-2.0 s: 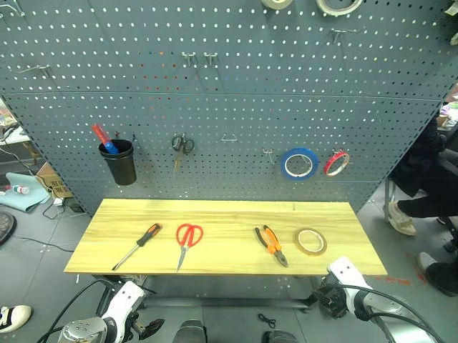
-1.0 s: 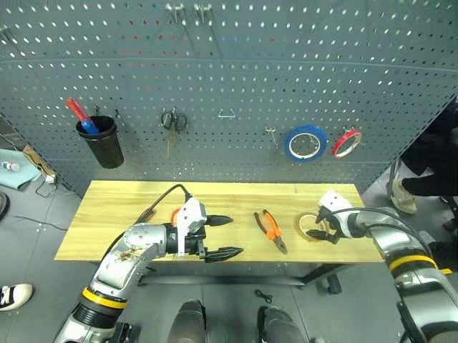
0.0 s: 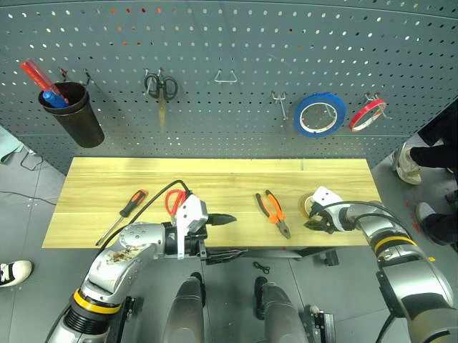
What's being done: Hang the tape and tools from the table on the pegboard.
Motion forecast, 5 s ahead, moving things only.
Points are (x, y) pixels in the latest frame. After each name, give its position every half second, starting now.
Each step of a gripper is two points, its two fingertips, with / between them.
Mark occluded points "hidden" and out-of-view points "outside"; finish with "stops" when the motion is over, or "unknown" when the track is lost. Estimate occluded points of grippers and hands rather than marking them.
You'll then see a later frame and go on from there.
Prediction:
yellow tape roll: (314, 206) (308, 181) (286, 108) (275, 114) (286, 119) (292, 118) (286, 117) (283, 119) (287, 118) (291, 117) (300, 115)
orange and black pliers: (273, 212) (270, 211) (272, 213) (274, 214) (273, 213) (275, 214) (271, 211) (238, 41) (237, 45) (236, 48) (243, 52)
left gripper: (237, 219)/(248, 251) (219, 194)/(233, 218) (193, 135)/(204, 143) (191, 133)/(201, 141) (183, 184)/(199, 196) (180, 200)/(196, 217) (184, 202)/(198, 220) (157, 135)/(163, 141) (158, 128)/(163, 134) (159, 122)/(164, 127) (160, 127)/(165, 132)
right gripper: (303, 224)/(311, 212) (296, 199)/(302, 193) (268, 138)/(280, 130) (263, 155)/(291, 142) (263, 206)/(282, 188) (265, 219)/(268, 191) (263, 215)/(265, 198) (240, 76)/(250, 71) (235, 76)/(244, 71) (229, 76)/(237, 71) (234, 87)/(242, 79)

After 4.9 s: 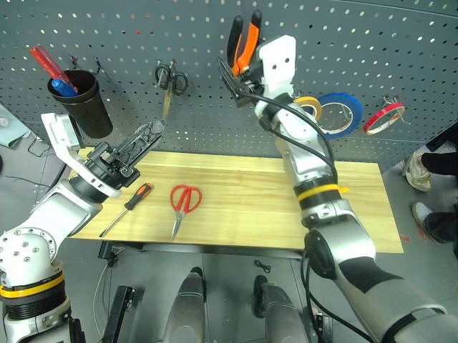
yellow tape roll: (301, 116) (294, 113) (287, 110) (277, 107) (274, 107) (276, 107) (283, 109) (288, 116) (286, 116) (282, 114) (285, 106)
orange and black pliers: (243, 53) (240, 49) (237, 46) (233, 43) (228, 42) (228, 42) (234, 46) (239, 51) (238, 51) (238, 53) (243, 41)
red-handled scissors: (183, 206) (181, 205) (178, 204) (183, 208) (180, 201) (171, 159) (158, 122) (152, 105) (154, 95) (161, 92) (163, 81)
orange and black screwdriver: (129, 207) (126, 207) (123, 207) (119, 207) (117, 210) hidden hidden (124, 209) hidden (122, 207) (122, 203)
left gripper: (160, 120)/(165, 126) (161, 153)/(169, 157) (163, 187)/(173, 188) (172, 214)/(177, 214) (168, 206)/(173, 208) (159, 170)/(165, 173) (147, 139)/(153, 140) (142, 124)/(149, 124) (137, 124)/(163, 122) (126, 171)/(148, 174) (128, 181)/(152, 192)
right gripper: (234, 79)/(241, 73) (235, 120)/(244, 105) (235, 160)/(246, 137) (235, 193)/(248, 162) (238, 180)/(253, 149) (234, 155)/(253, 117) (219, 119)/(243, 75) (203, 103)/(229, 58) (202, 103)/(227, 59) (202, 171)/(217, 135) (193, 187)/(207, 153)

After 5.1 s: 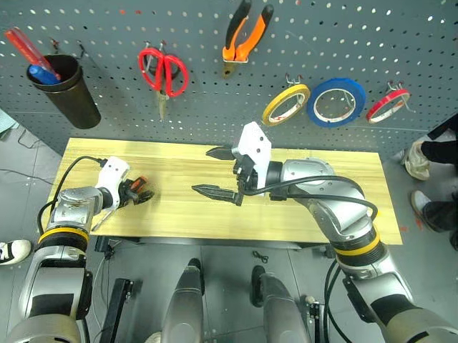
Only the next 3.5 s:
yellow tape roll: (286, 104) (280, 99) (291, 101) hidden (297, 123) (293, 124) (290, 126) (270, 141)
orange and black pliers: (244, 39) (233, 31) (245, 31) (263, 48) (266, 56) (255, 56) (253, 67) (236, 95)
red-handled scissors: (162, 78) (150, 75) (160, 73) (181, 82) (187, 87) (178, 89) (180, 96) (176, 122)
orange and black screwdriver: (122, 202) (119, 208) (110, 132) (63, 39) (78, 37) (101, 57) (109, 63) (114, 99)
left gripper: (130, 181)/(154, 193) (132, 189)/(138, 196) (110, 118)/(120, 123) (49, 8)/(61, 9) (52, 0)/(73, 0) (53, 0)/(95, 0) (152, 56)/(180, 84) (172, 204)/(197, 219)
right gripper: (191, 187)/(205, 153) (195, 181)/(210, 149) (208, 153)/(225, 116) (191, 89)/(214, 51) (202, 87)/(228, 54) (212, 95)/(238, 64) (238, 159)/(255, 126) (265, 218)/(287, 203)

